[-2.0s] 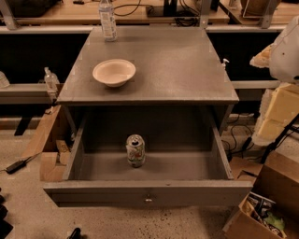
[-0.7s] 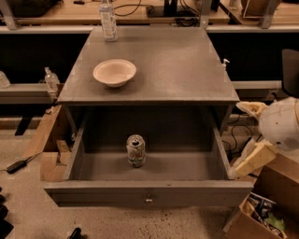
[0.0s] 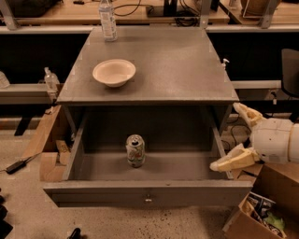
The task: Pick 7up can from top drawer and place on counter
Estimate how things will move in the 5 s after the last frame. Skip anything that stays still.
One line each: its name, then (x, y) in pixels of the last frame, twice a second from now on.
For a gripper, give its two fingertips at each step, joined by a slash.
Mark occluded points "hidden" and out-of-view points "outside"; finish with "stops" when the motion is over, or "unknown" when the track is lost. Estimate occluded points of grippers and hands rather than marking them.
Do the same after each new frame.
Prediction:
gripper with yellow padded fingers: (234, 105)/(211, 167) (227, 106)/(206, 167) (211, 112)/(193, 169) (196, 113)/(180, 163) (184, 114)/(170, 160) (171, 118)/(159, 162) (156, 118)/(147, 161) (147, 125)/(138, 160) (138, 133)/(130, 159) (130, 138)/(124, 158) (128, 139)/(121, 155)

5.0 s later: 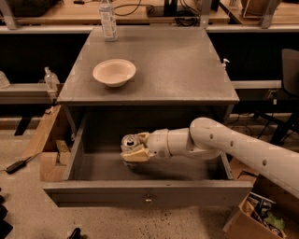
silver-green 7up can: (131, 150) (137, 131) (145, 99) (149, 64) (150, 34) (151, 32) (153, 28) (161, 27) (169, 26) (175, 27) (177, 29)
gripper with yellow padded fingers: (128, 139)/(121, 155) (133, 117)/(126, 136) (141, 84)/(134, 102) (144, 48)/(136, 65) (144, 18)/(136, 32) (145, 17)/(137, 30) (147, 13)/(140, 25) (157, 13)/(149, 23) (166, 14)/(158, 22) (174, 15)/(165, 21) (176, 18)/(167, 23)

